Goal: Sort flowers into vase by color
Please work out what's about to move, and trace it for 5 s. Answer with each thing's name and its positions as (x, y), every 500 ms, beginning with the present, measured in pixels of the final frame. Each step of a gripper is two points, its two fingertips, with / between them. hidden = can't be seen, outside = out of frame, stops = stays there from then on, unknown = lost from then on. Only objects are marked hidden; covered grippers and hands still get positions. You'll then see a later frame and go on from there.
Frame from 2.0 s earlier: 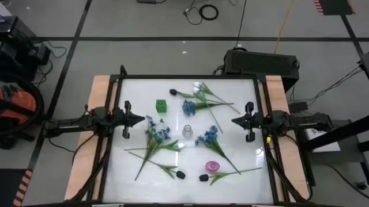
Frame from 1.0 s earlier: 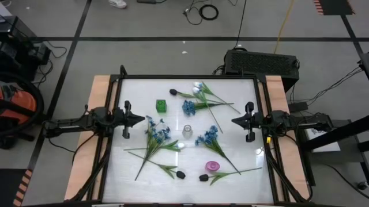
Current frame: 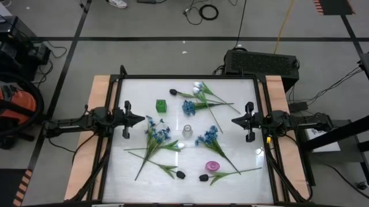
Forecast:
robot's left gripper: (145, 119)/(145, 119) (145, 119)/(145, 119) (145, 119)/(145, 119) (145, 119)/(145, 119) (145, 119)/(145, 119) (145, 119)/(145, 119) (145, 119)/(145, 119) (144, 115)/(144, 116) (144, 113)/(144, 114) (144, 115)/(144, 115) (136, 99)/(136, 99)
robot's right gripper: (232, 121)/(232, 121) (232, 121)/(232, 121) (232, 121)/(232, 121) (232, 121)/(232, 121) (232, 121)/(232, 121) (232, 121)/(232, 121) (233, 120)/(233, 120) (242, 101)/(242, 101) (220, 101)/(220, 101) (209, 115)/(209, 115) (209, 119)/(209, 119)

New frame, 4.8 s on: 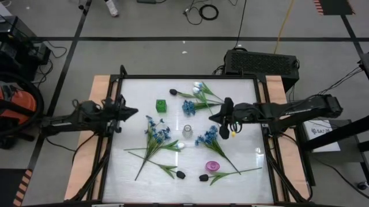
white tulip: (216, 97) (216, 97) (216, 97) (216, 97) (216, 97) (216, 97) (216, 97) (216, 97) (216, 92) (215, 88) (204, 91)
robot's left gripper: (137, 109)/(137, 109) (150, 99)/(150, 99) (164, 110)/(164, 110) (167, 111)/(167, 111) (167, 118)/(167, 118) (167, 126)/(167, 127) (167, 128)/(167, 128) (167, 127)/(167, 127) (167, 126)/(167, 126) (167, 126)/(167, 126) (168, 119)/(168, 119)
robot's right gripper: (209, 118)/(209, 118) (212, 118)/(212, 118) (221, 121)/(221, 121) (235, 121)/(235, 121) (235, 120)/(235, 120) (227, 115)/(228, 113) (219, 103)/(222, 100) (218, 101)/(221, 98) (220, 99)/(220, 99) (220, 91)/(220, 91) (204, 96)/(204, 96)

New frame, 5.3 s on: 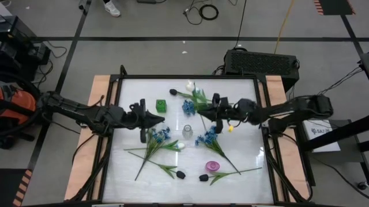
white tulip: (198, 107) (192, 112) (186, 118) (185, 119) (185, 119) (184, 120) (184, 120) (184, 120) (184, 120) (175, 117) (166, 110)
robot's left gripper: (165, 119)/(165, 119) (176, 121)/(176, 125) (183, 121)/(183, 125) (184, 121)/(185, 126) (186, 119)/(186, 124) (187, 116)/(187, 123) (190, 118)/(190, 126) (190, 120)/(190, 128) (190, 123)/(190, 123) (178, 119)/(178, 119) (170, 110)/(170, 110)
robot's right gripper: (197, 111)/(197, 111) (192, 116)/(192, 115) (188, 122)/(188, 122) (187, 123)/(187, 123) (187, 124)/(187, 124) (188, 125)/(188, 124) (188, 125)/(188, 124) (188, 125)/(188, 124) (188, 125)/(188, 124) (192, 126)/(192, 121) (198, 125)/(198, 119)

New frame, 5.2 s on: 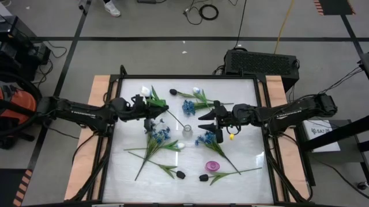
white tulip: (163, 107) (155, 105) (148, 100) (142, 94) (140, 90) (138, 86) (136, 84) (139, 84) (141, 84) (142, 84) (144, 85)
robot's left gripper: (168, 107)/(168, 107) (161, 106)/(161, 106) (154, 101)/(154, 101) (150, 93)/(150, 94) (144, 87)/(145, 88) (145, 89)/(145, 89) (143, 85)/(143, 85) (145, 84)/(145, 84) stops
robot's right gripper: (198, 125)/(198, 119) (199, 126)/(200, 119) (200, 124)/(201, 118) (201, 116)/(203, 110) (202, 111)/(204, 106) (199, 107)/(200, 102) (200, 109)/(202, 104) (201, 113)/(203, 107) (200, 112)/(202, 106) stops

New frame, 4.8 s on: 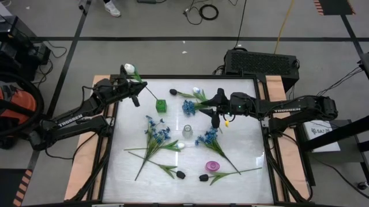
robot's left gripper: (147, 83)/(147, 83) (149, 84)/(149, 84) (149, 87)/(152, 90) (149, 92)/(152, 96) (147, 98)/(149, 102) (146, 106)/(148, 110) (146, 114)/(147, 118) (150, 118)/(150, 123) stops
robot's right gripper: (199, 109)/(201, 103) (199, 109)/(201, 103) (199, 109)/(201, 104) (199, 109)/(201, 104) (201, 102)/(203, 96) (203, 98)/(206, 93) (204, 104)/(207, 99) (204, 113)/(207, 109) (209, 111)/(214, 107) (209, 111)/(213, 108) (210, 110)/(211, 110)

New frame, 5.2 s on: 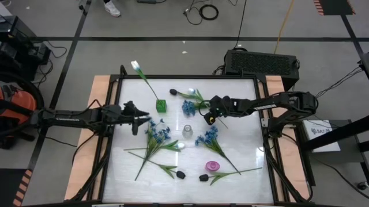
white tulip: (206, 106) (196, 95) (182, 84) (164, 78) (153, 80) (151, 87) (150, 90) (150, 88) (154, 89) (159, 92) (161, 93)
robot's left gripper: (148, 112)/(150, 117) (148, 104)/(150, 109) (150, 107)/(150, 113) (149, 105)/(150, 110) (152, 103)/(153, 112) (159, 106)/(160, 117) (163, 108)/(164, 117) (163, 107)/(164, 110) (164, 110)/(164, 110) (162, 113)/(162, 114) (162, 115)/(162, 115)
robot's right gripper: (209, 110)/(210, 110) (208, 108)/(208, 108) (189, 94)/(189, 94) (164, 88)/(164, 87) (159, 90)/(159, 90) (157, 98)/(157, 98) (157, 97)/(157, 97) (157, 97)/(157, 97) (157, 102)/(157, 100) (160, 104)/(159, 99) (161, 102)/(161, 100)

